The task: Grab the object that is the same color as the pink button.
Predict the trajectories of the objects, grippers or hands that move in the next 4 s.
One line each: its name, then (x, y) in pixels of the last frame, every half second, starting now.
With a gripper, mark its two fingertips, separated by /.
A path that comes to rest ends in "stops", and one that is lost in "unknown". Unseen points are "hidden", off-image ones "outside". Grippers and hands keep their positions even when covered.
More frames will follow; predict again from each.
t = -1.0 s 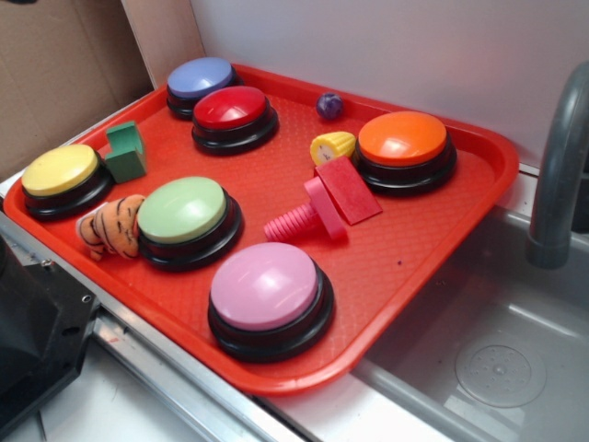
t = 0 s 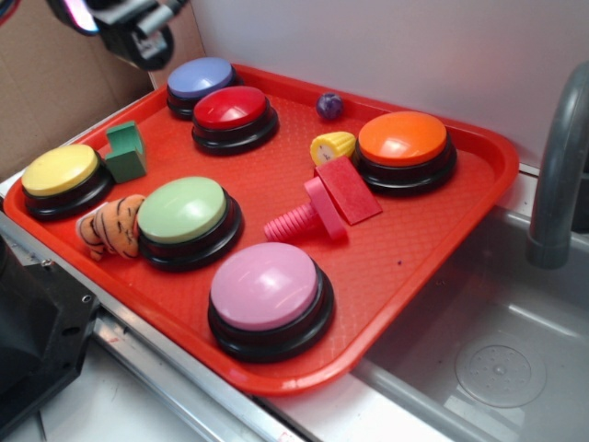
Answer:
pink plastic bolt: (308, 215) (308, 215) (308, 215) (308, 214) (308, 212) (312, 210) (292, 181) (211, 73) (147, 20)
robot's right gripper: (110, 35)/(158, 58) (217, 106)/(267, 136) (279, 177)/(327, 212) (297, 201)/(344, 239) (301, 214)/(344, 246) (309, 219)/(338, 240) (288, 194)/(317, 212) (212, 82)/(245, 92) (125, 29)/(159, 29)

